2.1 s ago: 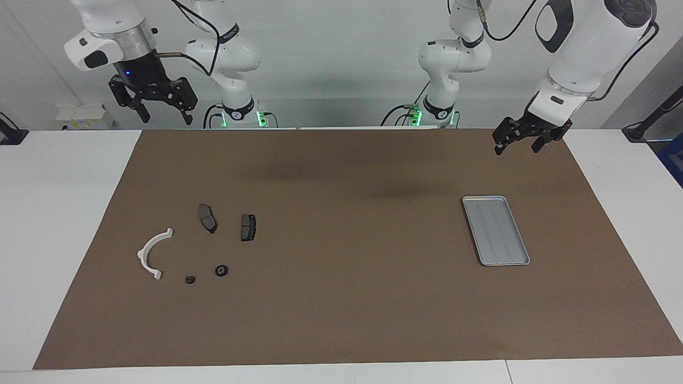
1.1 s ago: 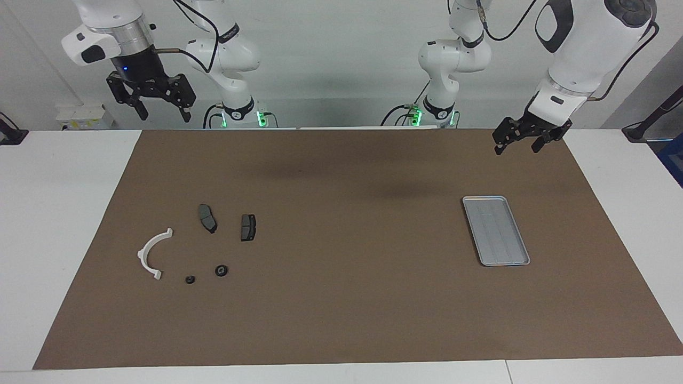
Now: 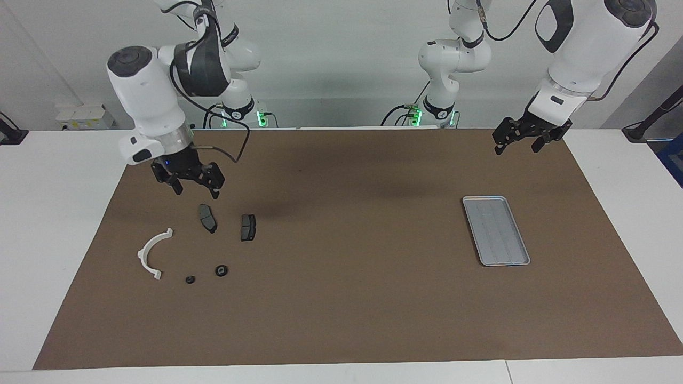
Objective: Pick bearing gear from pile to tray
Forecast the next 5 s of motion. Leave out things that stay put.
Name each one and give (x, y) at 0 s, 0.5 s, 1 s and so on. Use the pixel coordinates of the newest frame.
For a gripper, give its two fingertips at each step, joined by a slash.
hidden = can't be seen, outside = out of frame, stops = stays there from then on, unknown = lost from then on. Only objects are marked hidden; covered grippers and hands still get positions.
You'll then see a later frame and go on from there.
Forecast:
larger black bearing gear: (221, 270) (221, 270) (221, 270) (221, 270) (221, 270) (221, 270) (221, 269) (214, 256) (271, 198) (352, 187) (367, 205)
robot's left gripper: (500, 152)/(534, 149) (500, 152)/(534, 149) (500, 152)/(534, 149) (502, 153)/(535, 149) (502, 157)/(535, 152) (497, 160)/(530, 155) (501, 159)/(532, 152) (511, 157)/(544, 148) (526, 153)/(560, 147) (527, 165)/(558, 159) (498, 182)/(529, 176)
robot's right gripper: (180, 190)/(214, 194) (199, 237)/(229, 244) (204, 257)/(233, 265) (209, 264)/(234, 273) (208, 268)/(229, 275) (211, 270)/(227, 275) (213, 272)/(223, 275) (202, 255)/(214, 259) (269, 190)/(281, 194) (348, 186)/(358, 192) (364, 206)/(373, 211)

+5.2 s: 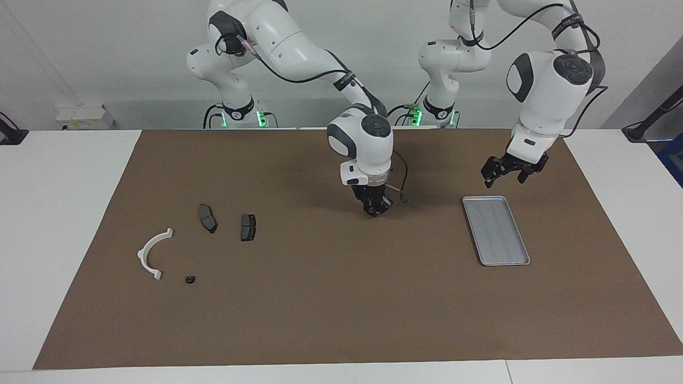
larger black bearing gear: (372, 211) (370, 214) (370, 214) (370, 214) (370, 214) (370, 214) (370, 214) (373, 214) (433, 199) (498, 194) (497, 202)
smaller black bearing gear: (190, 279) (190, 279) (190, 279) (190, 279) (190, 279) (190, 279) (190, 279) (190, 279) (190, 279) (192, 273) (217, 240)
robot's left gripper: (490, 186)/(520, 181) (484, 189)/(514, 185) (474, 191)/(503, 184) (386, 182)/(414, 175) (359, 203)/(385, 196) (352, 210)/(377, 203) (361, 217)/(382, 211) (367, 218)/(377, 215) (433, 199)/(444, 196) (497, 196)/(508, 195) (495, 201)/(505, 201)
robot's right gripper: (367, 211)/(375, 216) (366, 214)/(375, 220) (351, 211)/(372, 226) (254, 226)/(284, 240) (182, 252)/(210, 264) (178, 271)/(206, 283) (177, 275)/(201, 286) (177, 277)/(199, 287) (185, 281)/(195, 286) (188, 280)/(195, 282) (203, 236)/(211, 238)

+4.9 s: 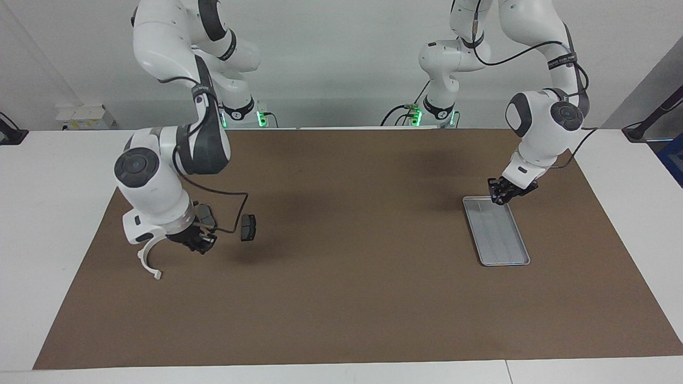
larger black bearing gear: (498, 201) (492, 208) (490, 215) stops
smaller black bearing gear: (200, 250) (281, 205) (347, 205) (370, 218) (370, 226) stops
robot's left gripper: (495, 201)/(506, 200) (490, 209)/(500, 208) (486, 217)/(496, 216) (483, 208)/(510, 208) (475, 200)/(505, 197) (465, 204)/(494, 200) (406, 202)/(433, 194) (368, 215)/(394, 207) (363, 227)/(387, 219) (363, 228)/(384, 222) (368, 230)/(376, 227)
robot's right gripper: (195, 249)/(203, 251) (274, 203)/(282, 207) (347, 202)/(353, 206) (367, 221)/(373, 225) (367, 227)/(373, 231) (359, 223)/(375, 234) (324, 228)/(348, 245) (264, 246)/(295, 254) (204, 252)/(242, 249) (167, 179)/(209, 179) (158, 119)/(200, 121)

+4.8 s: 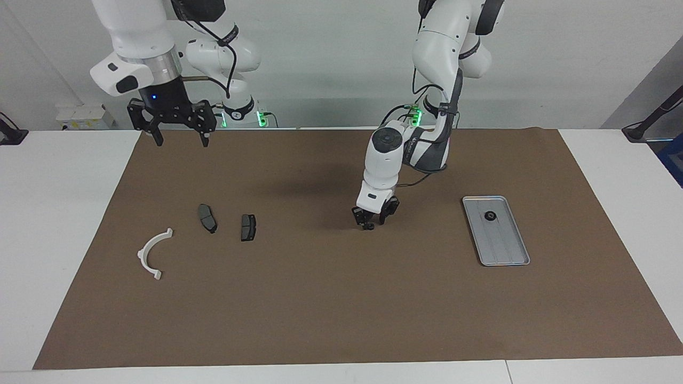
smaller black bearing gear: (370, 226) (371, 226) (469, 202) (487, 220) (496, 232) stops
robot's left gripper: (364, 229)/(381, 224) (373, 232)/(379, 229) (469, 204)/(477, 203) (499, 224)/(506, 223) (494, 234)/(501, 234) (492, 237)/(499, 236) (488, 232)/(511, 230) (538, 187)/(569, 180) (529, 138)/(562, 132) (515, 146)/(548, 142) (514, 145)/(548, 141)
robot's right gripper: (161, 140)/(204, 141) (164, 118)/(205, 119) (170, 123)/(209, 123) (168, 137)/(207, 138) (165, 140)/(204, 139) (162, 140)/(202, 140) stops

